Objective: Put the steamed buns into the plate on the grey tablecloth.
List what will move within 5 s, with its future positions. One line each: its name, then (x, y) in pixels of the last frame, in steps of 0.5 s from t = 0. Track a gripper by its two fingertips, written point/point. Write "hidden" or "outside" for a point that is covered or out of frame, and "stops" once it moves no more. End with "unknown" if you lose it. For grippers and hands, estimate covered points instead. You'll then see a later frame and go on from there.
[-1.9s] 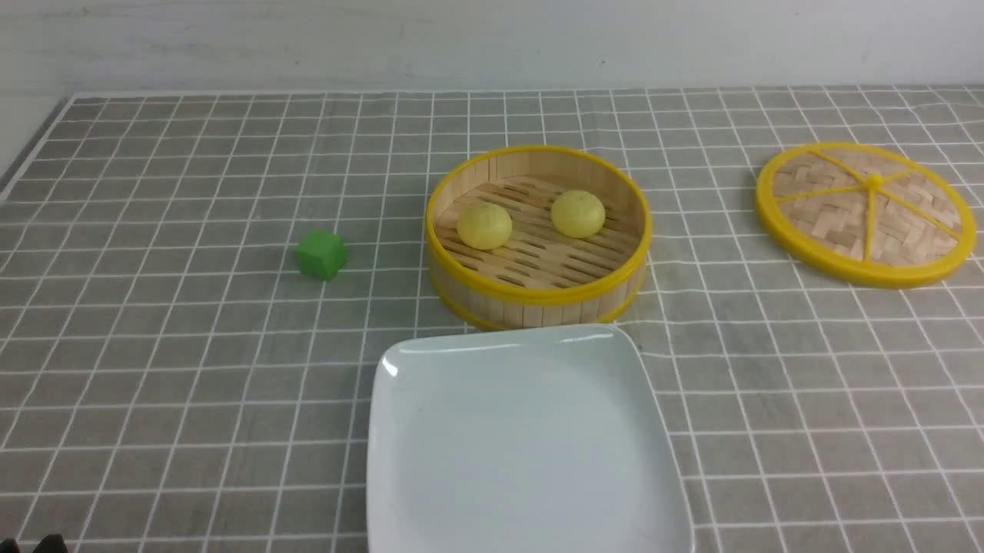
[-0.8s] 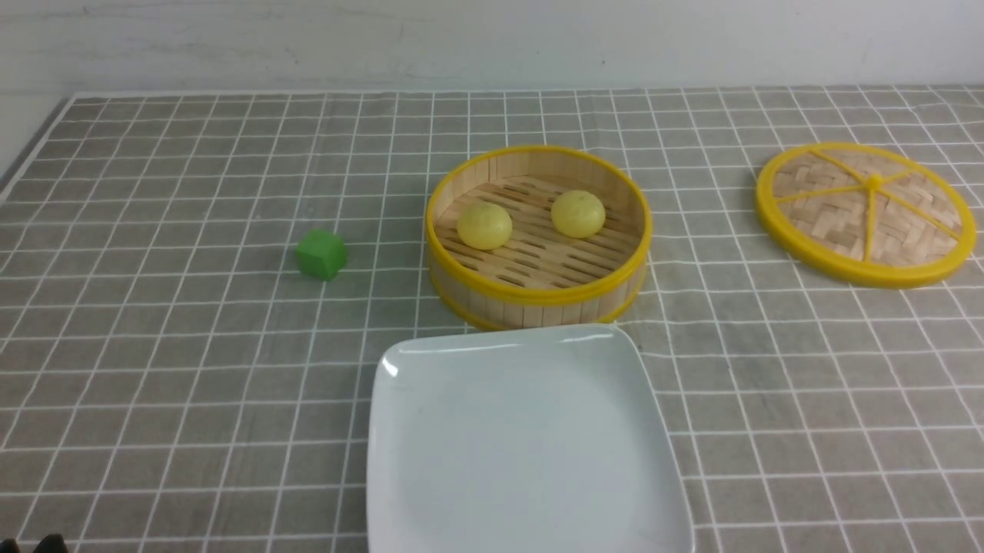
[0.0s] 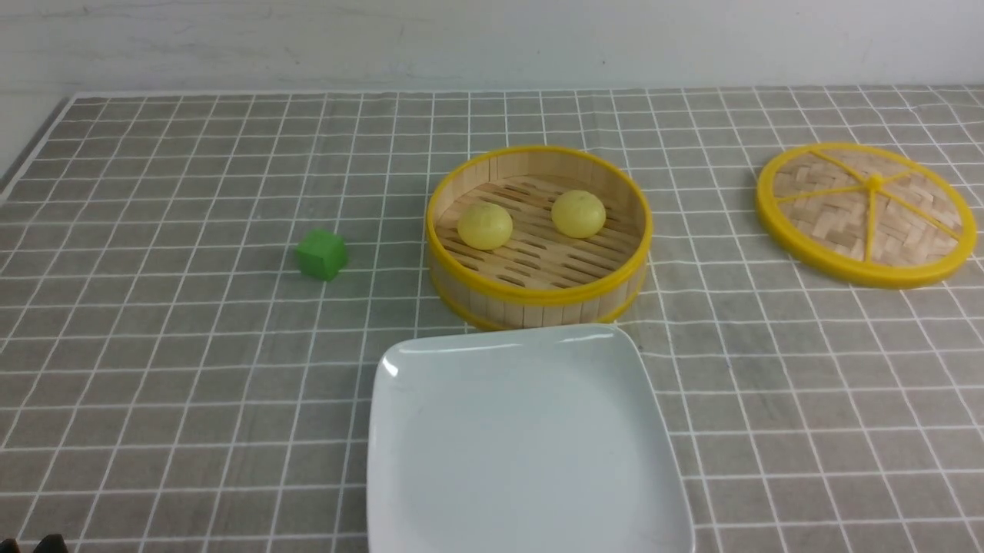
yellow steamed bun: (578, 214) (578, 214) (578, 214) (578, 214) (578, 214) (578, 214) (578, 214) (594, 130) (577, 381) (573, 473) (576, 485)
robot's left gripper: outside outside outside outside outside/(72, 547) (66, 516)/(75, 493) (98, 551)/(108, 529) outside outside/(109, 551) (118, 543)/(145, 531) (165, 393)/(213, 374)
robot's right gripper: outside outside (918, 431)/(922, 431) (757, 292)/(775, 291) (670, 209)/(704, 204) (576, 207)/(613, 194) (569, 219)/(586, 212) (604, 132)/(606, 131) (578, 359)/(582, 357) (561, 473)/(582, 457) (585, 404)/(636, 368)

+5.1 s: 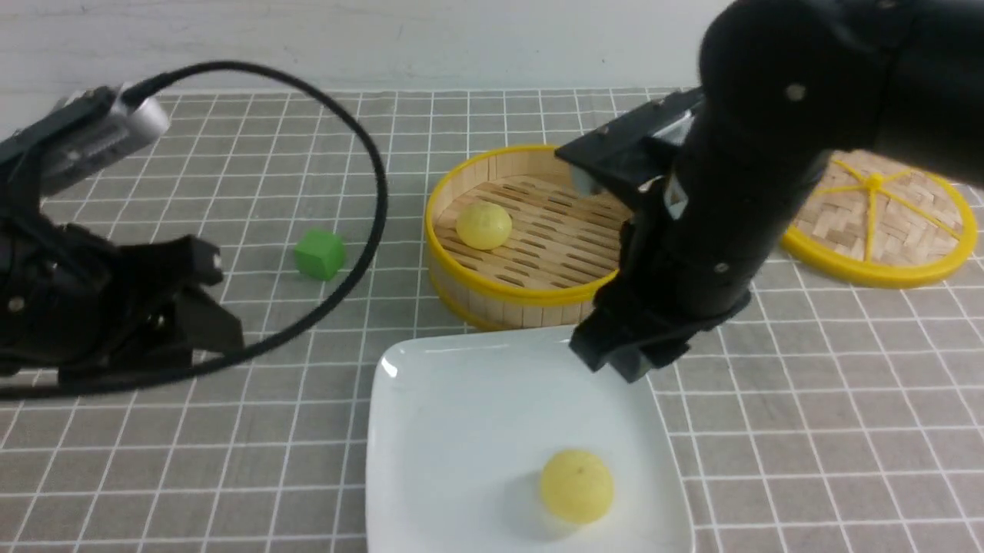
yellow steamed bun: (484, 226) (484, 226) (484, 226) (476, 173) (468, 119) (420, 247) (458, 462) (467, 508) (466, 497) stops
robot's left gripper: (193, 356)/(239, 337) (399, 219)/(446, 210) (469, 211)/(515, 211) (469, 229)/(509, 232) (483, 150)/(485, 150) (412, 240)/(415, 240) (440, 459)/(457, 464) (421, 441)/(491, 460) (433, 437)/(468, 447) (447, 425)/(447, 425) (442, 396)/(442, 396)
robot's right gripper: (618, 371)/(654, 347) (855, 490)/(856, 490) (888, 533)/(888, 533) (882, 529)/(883, 529) (881, 528)/(882, 527) (877, 511)/(878, 510) (872, 496)/(874, 495) outside outside outside outside

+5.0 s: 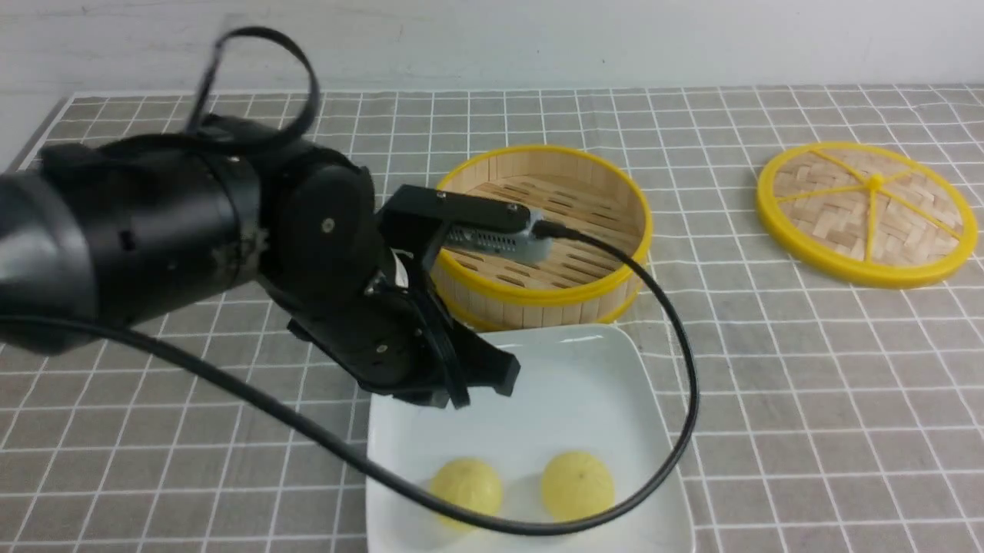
robot's left gripper: (442, 396)/(442, 396) (342, 325)/(344, 325) (210, 327)/(212, 328) (154, 334)/(158, 335) (132, 323)/(136, 324) (44, 364)/(48, 366) (96, 448)/(99, 449) (166, 499)/(171, 500) (104, 522)/(111, 522) outside outside

